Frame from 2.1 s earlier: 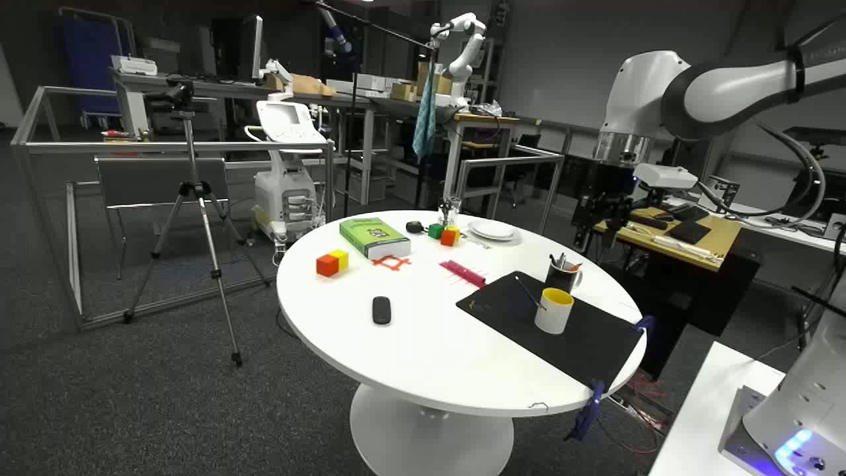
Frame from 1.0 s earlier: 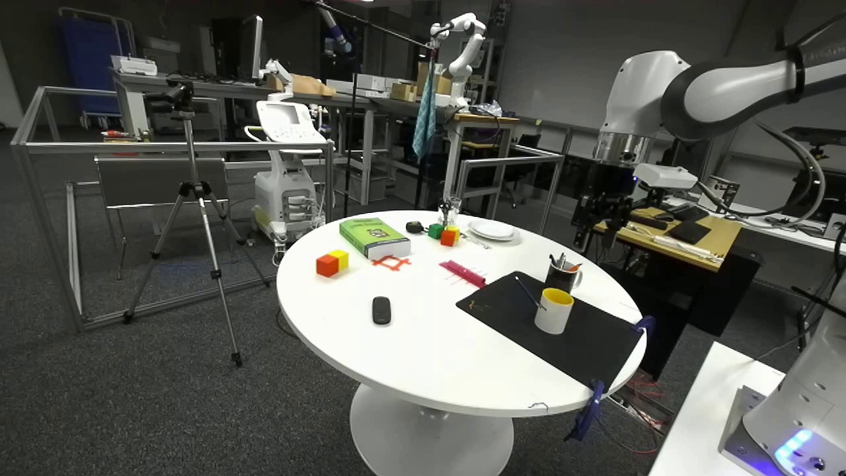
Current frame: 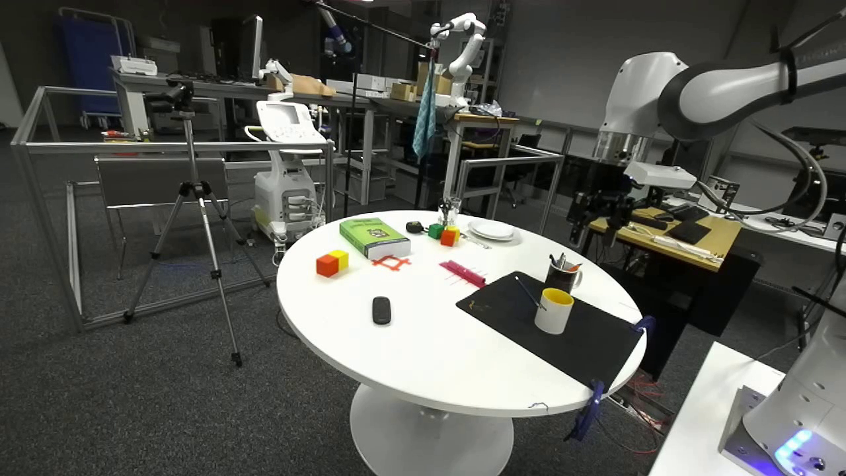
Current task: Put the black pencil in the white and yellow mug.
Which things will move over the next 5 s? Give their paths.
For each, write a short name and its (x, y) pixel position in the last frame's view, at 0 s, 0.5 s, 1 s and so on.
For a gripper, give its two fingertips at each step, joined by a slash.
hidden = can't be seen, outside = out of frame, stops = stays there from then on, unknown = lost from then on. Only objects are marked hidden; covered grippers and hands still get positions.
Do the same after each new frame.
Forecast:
gripper: (604, 245)/(574, 246) (598, 235)/(564, 232) (586, 225)/(553, 223) (579, 222)/(548, 221) (578, 223)/(547, 220) (571, 233)/(539, 232) (561, 238)/(531, 235) (558, 245)/(528, 240) (559, 251)/(529, 246) stops

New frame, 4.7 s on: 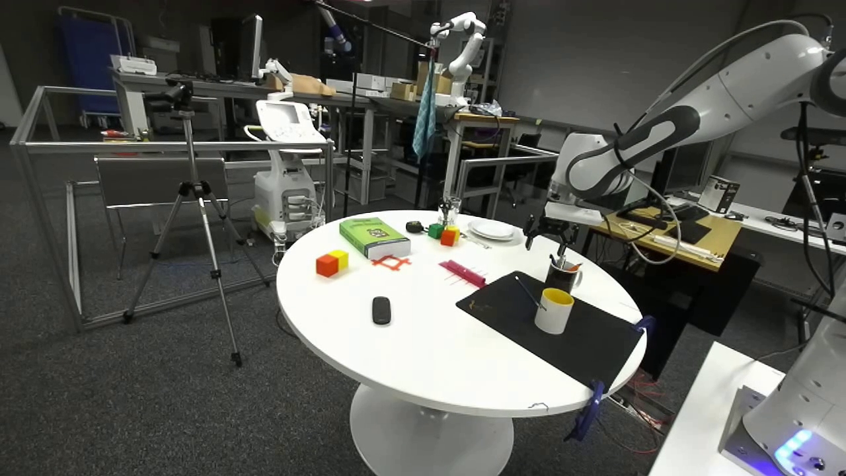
gripper: (557, 255)/(529, 249) (553, 262)/(524, 256) (552, 271)/(523, 265) (548, 273)/(520, 267) (549, 276)/(521, 270) (549, 282)/(521, 276) (544, 288)/(517, 282) (544, 291)/(517, 285) (543, 293)/(517, 288) (538, 294)/(514, 288) (527, 290)/(518, 288)

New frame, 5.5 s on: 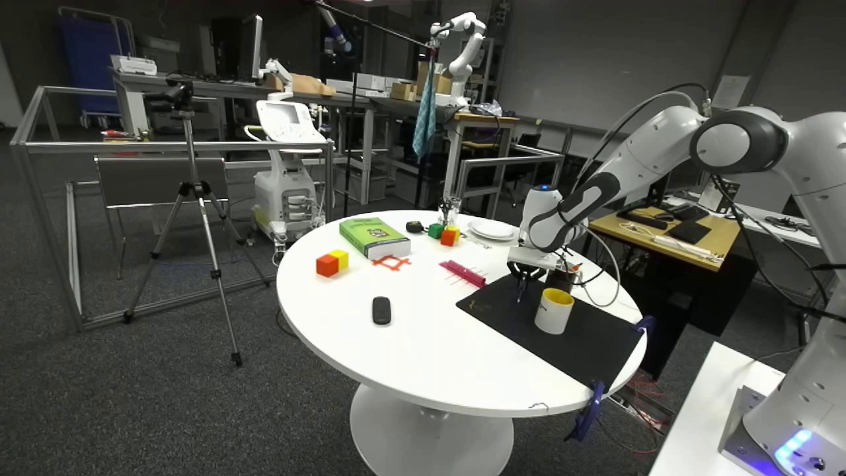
black pencil: (522, 288) (516, 275) (517, 258) (524, 248) (532, 244) (540, 251) (550, 263) (558, 276) (558, 283) hidden hidden
gripper: (523, 289)/(520, 288) (518, 274)/(516, 273) (517, 256)/(515, 255) (524, 243)/(522, 242) (535, 240)/(533, 239) (539, 243)/(537, 243) (552, 246)/(550, 246) (567, 251)/(564, 251) (571, 258)/(568, 258) (569, 271)/(566, 271) (565, 271)/(562, 271)

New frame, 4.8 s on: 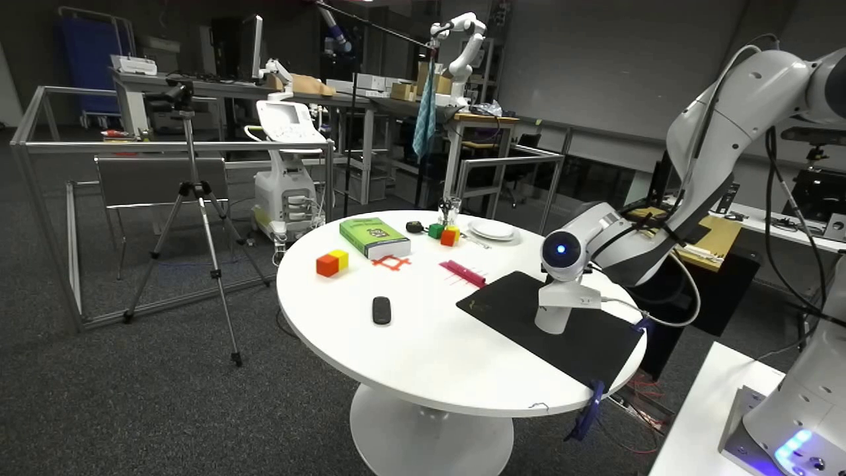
gripper: (566, 272)/(564, 272) (562, 271)/(559, 271) (559, 277)/(557, 276) (559, 282)/(556, 282) (560, 285)/(555, 285) (568, 284)/(544, 283) (566, 281)/(533, 277) (562, 266)/(531, 257) (567, 247)/(538, 234) (579, 237)/(551, 222) (588, 239)/(559, 225)

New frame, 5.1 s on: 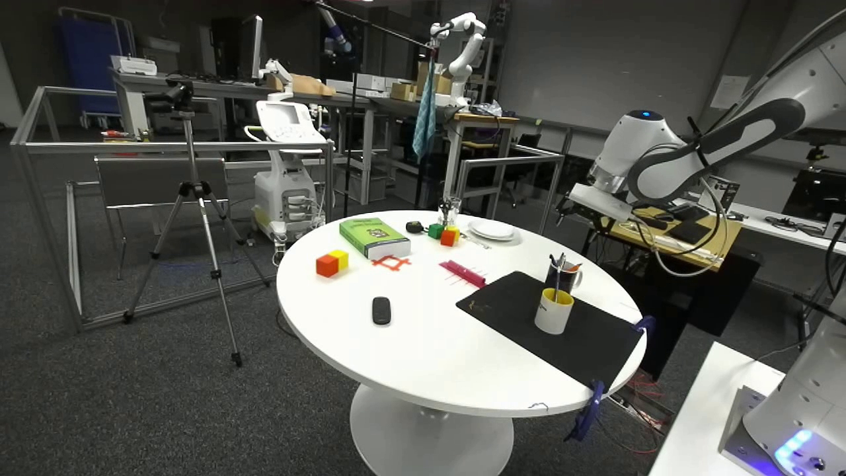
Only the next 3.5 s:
gripper: (588, 239)/(559, 225) (590, 243)/(559, 231) (599, 245)/(568, 238) (596, 241)/(567, 237) (590, 236)/(564, 235) (583, 237)/(562, 238) (582, 239)/(563, 242) (584, 245)/(564, 247)

